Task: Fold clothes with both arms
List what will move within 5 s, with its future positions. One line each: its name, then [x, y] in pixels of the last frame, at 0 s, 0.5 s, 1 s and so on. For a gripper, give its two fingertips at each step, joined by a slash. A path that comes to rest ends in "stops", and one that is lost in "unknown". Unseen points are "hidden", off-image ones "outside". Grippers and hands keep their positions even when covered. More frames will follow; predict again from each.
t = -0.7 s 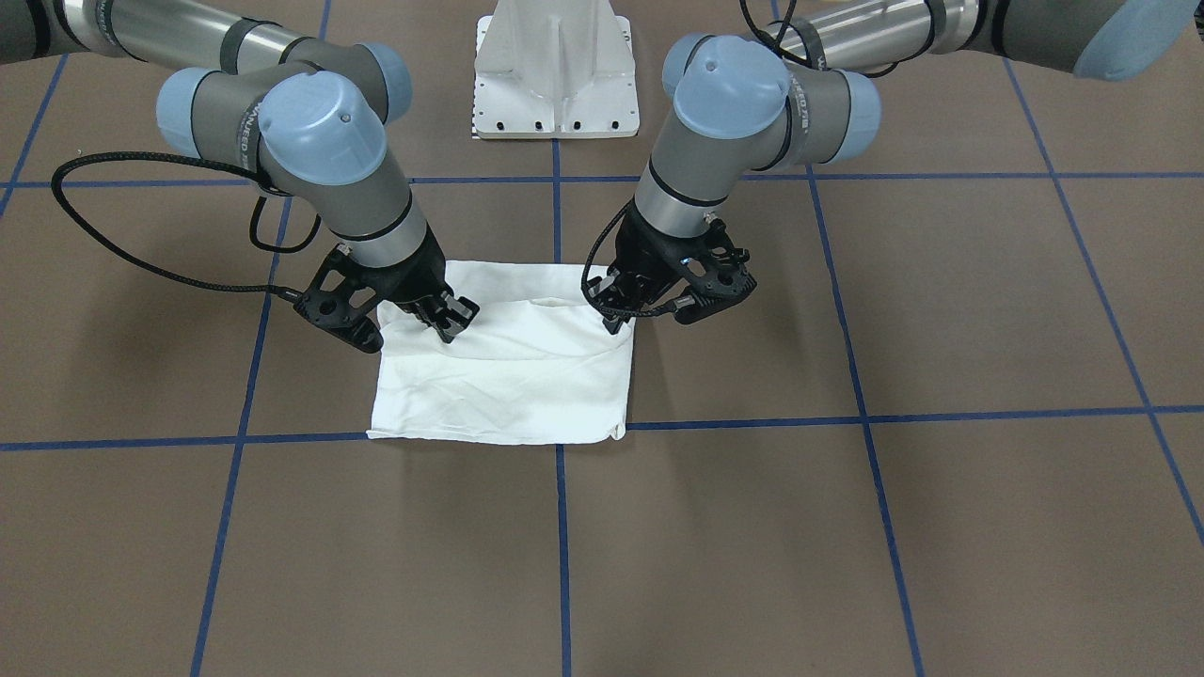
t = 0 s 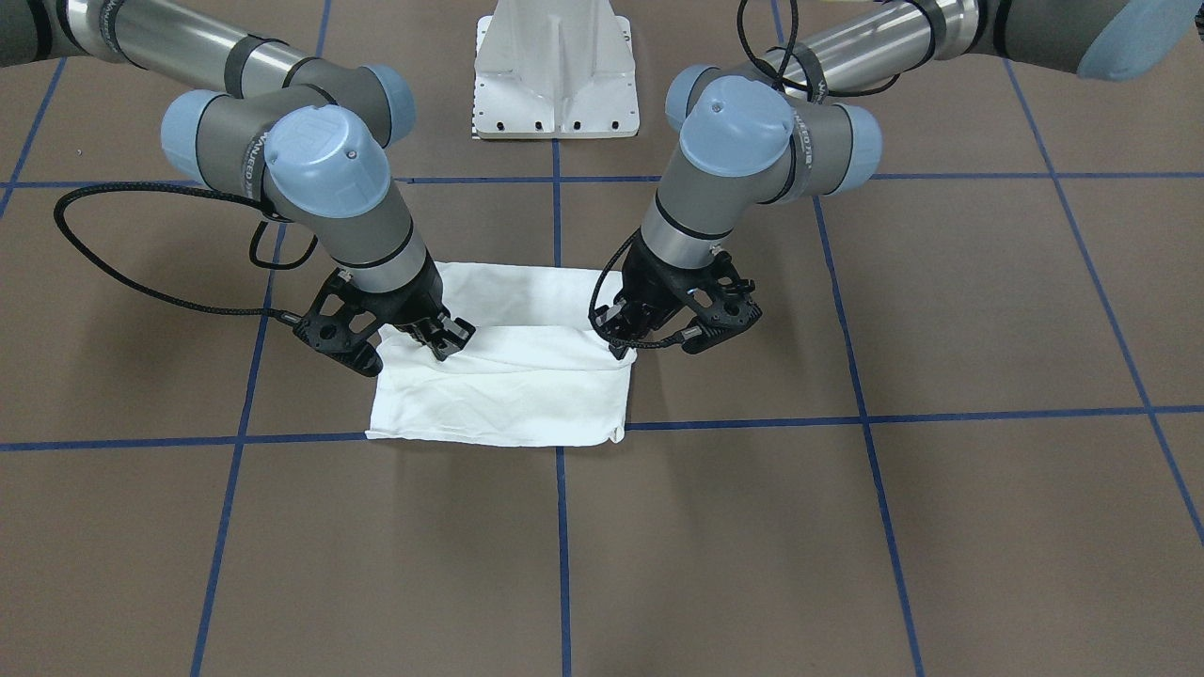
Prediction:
robot's left gripper: [617, 355]/[615, 356] [649, 368]/[621, 383] [704, 380]/[647, 411] [758, 372]/[698, 396] [774, 353]/[714, 374] [793, 352]/[734, 373] [799, 351]/[740, 373] [799, 350]/[740, 373] [798, 350]/[738, 372] [847, 369]/[782, 385] [1095, 399]/[1013, 402]
robot's right gripper: [444, 356]/[438, 353] [446, 377]/[414, 360] [475, 363]/[412, 336] [515, 331]/[446, 324] [529, 320]/[462, 320] [529, 324]/[460, 325] [518, 355]/[449, 355] [518, 405]/[449, 403] [480, 445]/[409, 444] [377, 490]/[295, 496] [62, 520]/outside

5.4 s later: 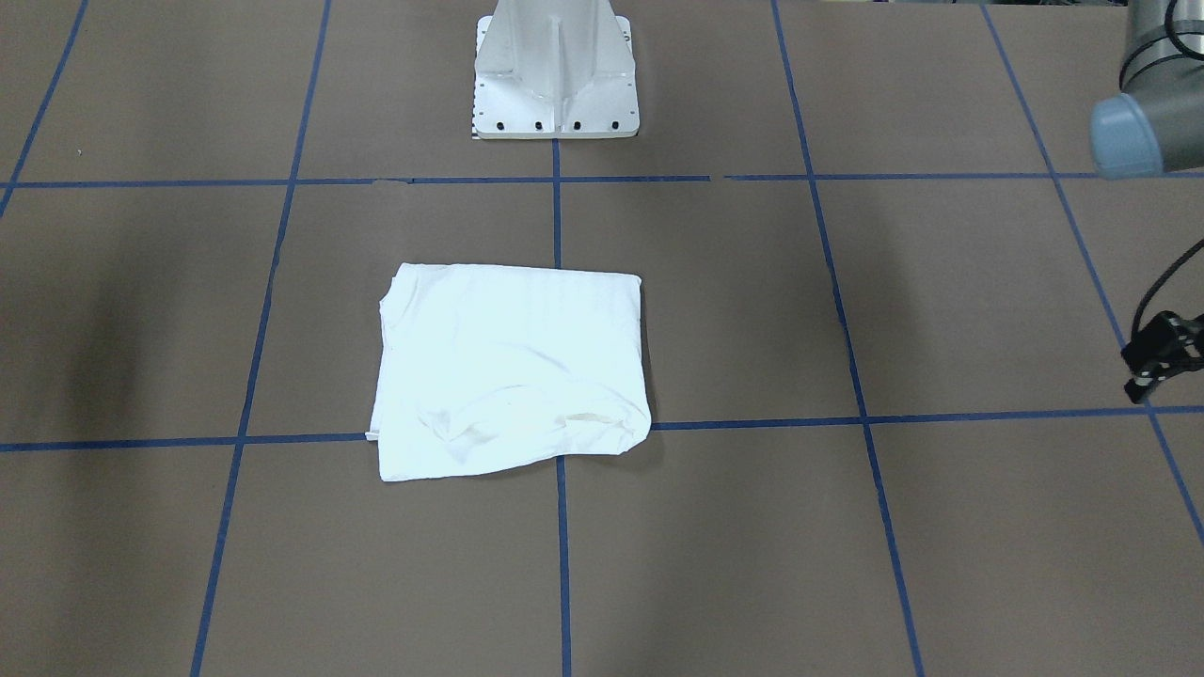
robot's left gripper: outside/[1184, 388] outside outside outside outside outside stops

